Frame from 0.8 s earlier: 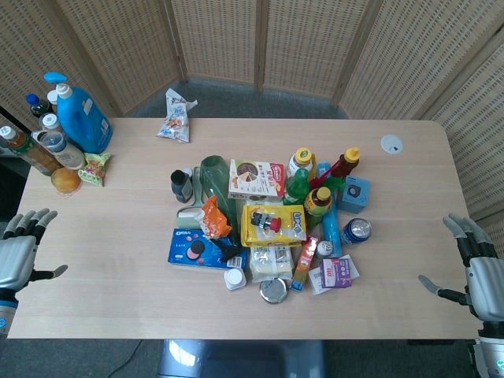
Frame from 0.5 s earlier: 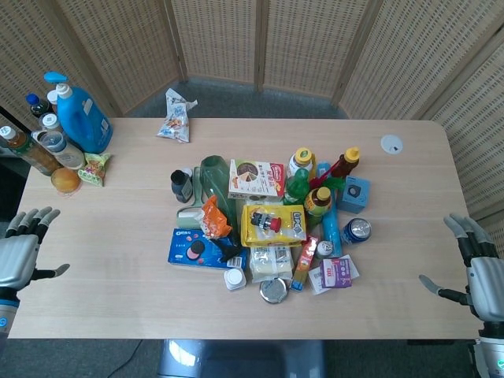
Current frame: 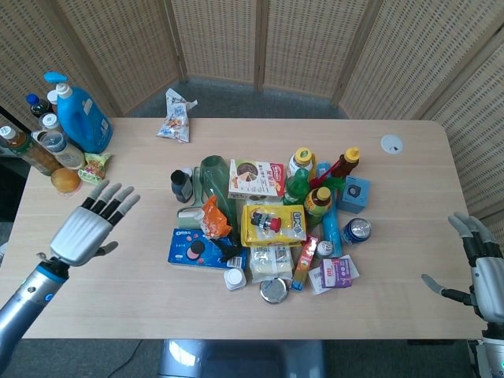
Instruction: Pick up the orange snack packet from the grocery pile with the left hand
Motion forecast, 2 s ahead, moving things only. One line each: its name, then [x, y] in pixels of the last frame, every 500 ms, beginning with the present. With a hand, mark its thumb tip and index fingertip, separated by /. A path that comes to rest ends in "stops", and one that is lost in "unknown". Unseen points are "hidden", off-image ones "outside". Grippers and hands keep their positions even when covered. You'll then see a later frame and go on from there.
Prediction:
orange snack packet: [213, 219] [213, 219] [213, 219] [209, 222] [199, 224]
left robot hand: [117, 243]/[139, 197] [185, 232]/[203, 205] [209, 235]/[226, 206] [206, 240]/[227, 200] [199, 238]/[210, 206]
right robot hand: [422, 275]/[449, 217] [428, 273]/[457, 215] [432, 272]/[463, 214] stops

